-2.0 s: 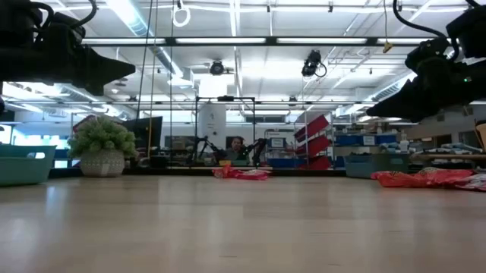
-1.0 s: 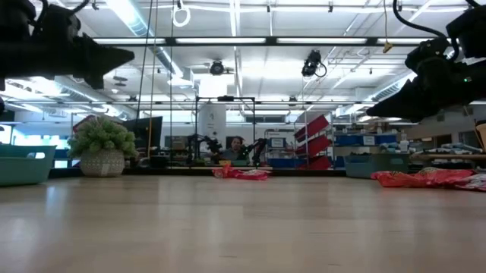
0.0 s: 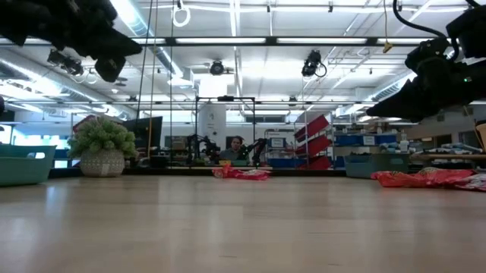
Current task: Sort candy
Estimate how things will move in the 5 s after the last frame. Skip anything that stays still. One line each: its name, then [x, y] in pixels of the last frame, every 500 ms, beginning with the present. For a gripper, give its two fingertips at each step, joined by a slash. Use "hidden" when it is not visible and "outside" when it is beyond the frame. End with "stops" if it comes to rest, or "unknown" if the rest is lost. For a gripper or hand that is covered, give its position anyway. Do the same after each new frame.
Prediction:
green plastic basket: [6, 165] [6, 165] [6, 165] [12, 161] [52, 164] [108, 163] [164, 164] [197, 165] stops
robot's left gripper: [142, 52]/[142, 52] [97, 108]/[98, 108] [26, 132]/[26, 132] [22, 162]/[22, 162] [109, 164]/[109, 164] [172, 170]/[172, 170] [224, 160]/[224, 160] [235, 125]/[235, 125] [218, 137]/[218, 137] [194, 156]/[194, 156] [221, 124]/[221, 124]
robot's right gripper: [368, 113]/[368, 113] [368, 113]/[368, 113] [368, 113]/[368, 113] [368, 113]/[368, 113] [368, 113]/[368, 113] [368, 113]/[368, 113] [367, 112]/[367, 112] [367, 112]/[367, 112] [367, 111]/[367, 111] [367, 110]/[367, 111] [362, 91]/[362, 91]

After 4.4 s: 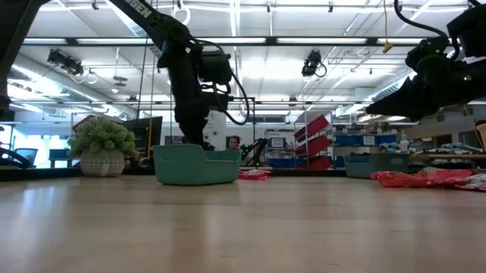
pink-red candy packet: [252, 176] [252, 176] [252, 176] [252, 176] [252, 176] [252, 176] [252, 176] [248, 176] [240, 151] [222, 105] hidden
robot's left gripper: [199, 156]/[199, 156] [210, 126]/[210, 126] [208, 157]/[208, 157] [192, 147]/[192, 147] [215, 94]/[215, 94] [206, 81]/[206, 81] [205, 74]/[205, 74] [204, 77]/[204, 77] [205, 70]/[205, 70] [209, 52]/[209, 52] [209, 52]/[209, 52]
robot's right gripper: [367, 111]/[367, 111] [364, 100]/[364, 100] [359, 80]/[359, 80] [344, 73]/[344, 75] [288, 89]/[293, 94] [254, 130]/[267, 135] [253, 168]/[269, 169] [257, 177]/[266, 177] [251, 153]/[252, 154] [228, 95]/[229, 96] [209, 137]/[210, 137]

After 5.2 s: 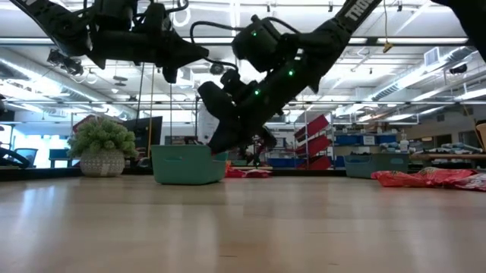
robot's left gripper: [209, 53]/[209, 53] [209, 56]/[209, 56] [209, 57]/[209, 57] [208, 62]/[208, 62] [208, 62]/[208, 62] [207, 68]/[207, 68] [207, 69]/[207, 69] [213, 104]/[213, 104] [231, 143]/[231, 144] [235, 155]/[234, 158] [233, 165]/[232, 167]
robot's right gripper: [209, 150]/[210, 150] [201, 154]/[209, 157] [230, 112]/[240, 115] [243, 139]/[247, 137] [236, 161]/[239, 159] [238, 173]/[239, 172] [248, 159]/[249, 158] [273, 131]/[273, 131] [291, 118]/[291, 118] [291, 111]/[291, 111] [289, 109]/[289, 109]

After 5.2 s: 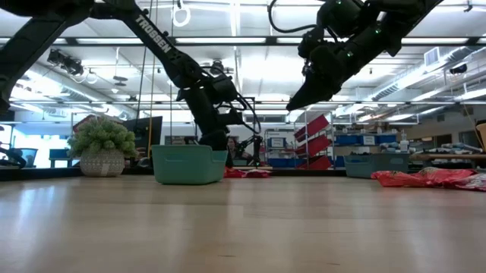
green plastic basket: [189, 165] [189, 165] [189, 165] [188, 163] [188, 155] [188, 147] [189, 149] [190, 157] [191, 164] stops
robot's left gripper: [231, 165]/[230, 168] [231, 175]/[230, 178] [231, 175]/[231, 176] [232, 164]/[232, 164] [234, 158]/[234, 158] [235, 166]/[234, 171] [232, 176]/[232, 178] [232, 178]/[232, 178] [235, 160]/[235, 160] [238, 159]/[238, 161] [239, 157]/[240, 160]
robot's right gripper: [288, 108]/[288, 108] [287, 106]/[287, 106] [286, 105]/[286, 105] [286, 105]/[286, 105] [286, 105]/[286, 105] [284, 102]/[284, 102] [284, 102]/[284, 102] [283, 102]/[283, 102] [283, 101]/[283, 101] [281, 97]/[281, 98] [280, 97]/[281, 98]

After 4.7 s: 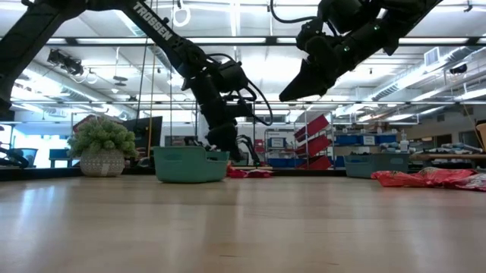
green plastic basket: [191, 165] [191, 165] [191, 165] [191, 163] [189, 157] [183, 163] [181, 165] [177, 165] [169, 164] stops
red wrapped candy: [238, 174] [238, 174] [238, 174] [238, 174] [238, 174] [245, 175] [247, 176] [245, 173] [253, 175] stops
robot's left gripper: [238, 158]/[238, 161] [238, 157]/[239, 160] [226, 158]/[227, 160] [227, 160]/[227, 160] [230, 167]/[230, 167] [237, 174]/[237, 174] [238, 173]/[238, 173] [238, 178]/[238, 178] [242, 148]/[242, 148] [229, 109]/[229, 109] [203, 92]/[203, 92]
robot's right gripper: [280, 97]/[281, 98] [280, 96]/[280, 97] [277, 93]/[278, 93] [277, 93]/[277, 93] [277, 93]/[277, 93] [278, 94]/[278, 94] [279, 95]/[279, 95] [281, 99]/[282, 99] [287, 80]/[288, 83] [270, 135]/[273, 135] [257, 165]/[260, 163]

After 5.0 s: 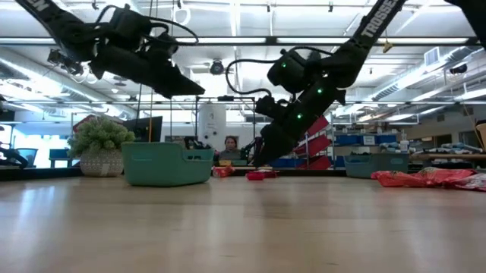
robot's left gripper: [203, 92]/[203, 92] [197, 98]/[197, 98] [198, 97]/[198, 97] [198, 97]/[198, 97] [197, 99]/[197, 99] stops
robot's right gripper: [257, 165]/[260, 163] [262, 179]/[264, 178] [265, 174]/[265, 174] [261, 144]/[261, 144] [252, 145]/[256, 144] [257, 180]/[259, 178] [258, 159]/[258, 159] [253, 152]/[254, 151] [259, 182]/[262, 179] [259, 165]/[259, 165] [250, 128]/[250, 128]

